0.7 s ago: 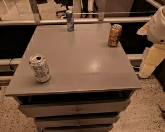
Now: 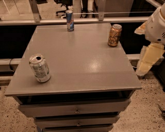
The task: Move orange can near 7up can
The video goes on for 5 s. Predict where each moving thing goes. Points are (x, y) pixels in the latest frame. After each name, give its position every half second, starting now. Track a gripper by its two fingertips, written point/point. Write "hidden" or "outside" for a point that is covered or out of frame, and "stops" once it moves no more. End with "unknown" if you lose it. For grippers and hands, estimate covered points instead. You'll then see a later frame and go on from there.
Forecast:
orange can: (115, 36) (115, 36) (115, 36) (115, 36) (115, 36) (114, 35) (111, 35) (108, 34) (105, 32) (100, 33) (91, 40)
white gripper with yellow fingers: (139, 74)/(135, 32) (132, 63)/(134, 26) (125, 51)/(132, 20) (118, 47)/(129, 19) (114, 45)/(126, 21) (110, 42)/(122, 23) (106, 39)/(116, 24) (103, 37)/(111, 24) (100, 34)/(107, 23) (95, 36)/(101, 23) (85, 43)/(91, 30)

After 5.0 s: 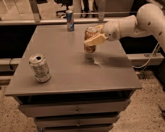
orange can: (91, 40) (79, 50) (71, 55) (67, 56) (67, 56) (61, 54) (58, 55) (58, 57) (60, 61) (58, 62) (57, 62)
white gripper with yellow fingers: (85, 43)/(91, 30) (74, 54)/(79, 40) (66, 59)/(70, 44) (62, 60)/(65, 45) (62, 60)/(65, 45) (56, 59)/(59, 43) (53, 60)/(57, 43) (53, 63)/(57, 45) (54, 66)/(58, 49) (53, 67)/(57, 50) (56, 71)/(56, 47)

